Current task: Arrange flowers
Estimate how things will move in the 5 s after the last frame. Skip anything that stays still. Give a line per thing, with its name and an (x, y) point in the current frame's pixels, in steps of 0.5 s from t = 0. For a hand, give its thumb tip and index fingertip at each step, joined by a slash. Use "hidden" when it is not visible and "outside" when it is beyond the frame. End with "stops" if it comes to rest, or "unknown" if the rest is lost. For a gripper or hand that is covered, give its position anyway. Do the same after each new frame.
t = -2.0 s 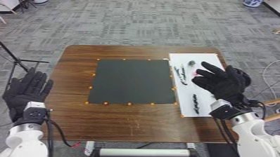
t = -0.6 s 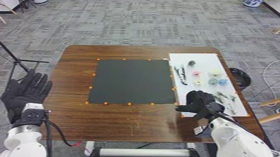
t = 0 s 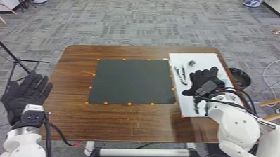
single leafy green sprig: (196, 104) (196, 104) (196, 104) (196, 104) (195, 103) (193, 100) (172, 91) (144, 82) (124, 79) (110, 77) (113, 78)
left robot hand: (12, 81)/(34, 71) (12, 82)/(34, 72) (17, 83)/(37, 72) (17, 83)/(38, 72) (16, 83)/(37, 72) (13, 83)/(34, 72) (8, 85)/(29, 74) (10, 86)/(30, 77) (15, 86)/(33, 77) (20, 85)/(36, 78) (20, 85)/(37, 77)
right robot hand: (183, 93)/(191, 74) (186, 96)/(194, 77) (186, 105)/(192, 88) (189, 104)/(193, 89) (191, 104)/(192, 89) (189, 100)/(192, 87) (169, 90)/(172, 80) (142, 82)/(145, 73) (121, 82)/(125, 74) (105, 82)/(109, 74) (108, 84)/(113, 76)

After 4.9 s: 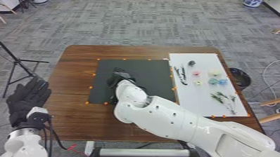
single leafy green sprig: (114, 77) (112, 80) (112, 82) (111, 87) (110, 90) stops
left robot hand: (20, 85)/(37, 77) (20, 85)/(37, 77) (20, 85)/(38, 77) (21, 85)/(39, 78) (22, 85)/(40, 78) (14, 84)/(34, 76) (8, 84)/(29, 74) (6, 84)/(26, 74) (6, 86)/(26, 77) (8, 88)/(28, 78) (10, 88)/(30, 78)
right robot hand: (108, 84)/(113, 76) (106, 85)/(113, 78) (105, 86)/(112, 79) (100, 91)/(107, 83) (98, 95)/(105, 84) (134, 74)/(146, 62) (178, 68)/(191, 54) (219, 85)/(231, 72) (228, 103)/(239, 91) (227, 105)/(232, 96) (225, 106)/(228, 99)

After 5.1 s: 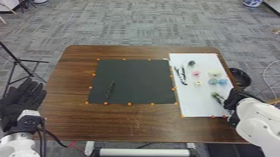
branched light green sprig: (223, 102) (219, 92) (169, 82) (141, 86) (131, 87) (128, 90) (127, 90) (125, 90) (125, 91) stops
left robot hand: (11, 88)/(30, 78) (12, 88)/(31, 78) (14, 89)/(32, 79) (20, 90)/(36, 79) (23, 91)/(41, 78) (25, 88)/(42, 78) (24, 88)/(42, 79) (23, 88)/(42, 80) (22, 88)/(42, 80) (21, 88)/(40, 81) (20, 90)/(38, 81)
right robot hand: (224, 106)/(227, 100) (222, 94)/(226, 89) (177, 84)/(180, 77) (145, 86)/(147, 79) (133, 87)/(136, 80) (131, 92)/(133, 84) (131, 95)/(132, 86) (131, 98)/(131, 89) (125, 101)/(126, 91) (127, 98)/(128, 87) (153, 75)/(162, 63)

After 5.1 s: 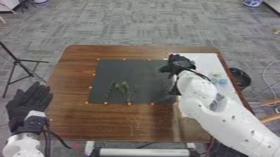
forked dark green sprig: hidden (181, 75) (181, 75) (181, 75) (177, 76) (170, 78) (163, 80) (149, 90) (147, 93) (150, 92) (150, 92)
right robot hand: (159, 70)/(170, 58) (170, 74)/(178, 62) (175, 78)/(182, 66) (177, 79)/(179, 70) (176, 79)/(176, 71) (170, 79)/(171, 71) (164, 79)/(166, 72) (150, 89)/(153, 83) (149, 95)/(152, 87) (153, 95)/(157, 86) (166, 86)/(174, 76)

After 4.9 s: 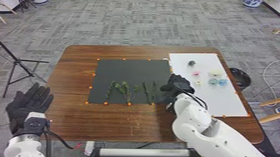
white flower: (198, 83) (198, 83) (198, 83) (198, 85) (184, 82) (151, 76) (121, 80) (97, 85) (96, 90) (96, 95) (96, 97)
left robot hand: (18, 92)/(38, 83) (17, 92)/(36, 84) (18, 86)/(37, 77) (20, 81)/(39, 72) (20, 82)/(39, 73) (19, 84)/(38, 76) (20, 84)/(39, 76) (21, 83)/(39, 75) (21, 80)/(40, 72) (21, 77)/(40, 69) (17, 79)/(37, 70)
right robot hand: (161, 89)/(170, 78) (188, 75)/(192, 66) (193, 83)/(194, 75) (198, 89)/(197, 82) (185, 84)/(184, 78) (153, 77)/(150, 71) (122, 80)/(119, 75) (98, 83)/(93, 79) (97, 84)/(92, 79) (96, 84)/(91, 80) (93, 98)/(87, 95)

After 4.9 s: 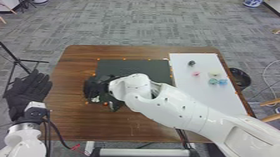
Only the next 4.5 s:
white flower: (96, 97) hidden hidden (101, 92) stops
teal flower: (213, 82) (213, 82) (213, 82) (213, 82) hidden hidden (213, 82) (213, 82) hidden (215, 87)
left robot hand: (17, 78)/(37, 69) (16, 80)/(36, 71) (18, 82)/(38, 73) (27, 82)/(45, 75) (37, 70)/(54, 63) (47, 57)/(63, 51) (48, 55)/(65, 49) (56, 53)/(70, 47) (55, 50)/(67, 44) (46, 52)/(62, 45)
right robot hand: (92, 98)/(87, 95) (95, 100)/(89, 97) (97, 99)/(91, 95) (98, 93)/(93, 89) (130, 77)/(127, 71) (162, 60)/(162, 53) (201, 67)/(203, 60) (212, 81)/(216, 75) (209, 88)/(210, 81) (216, 90)/(215, 85)

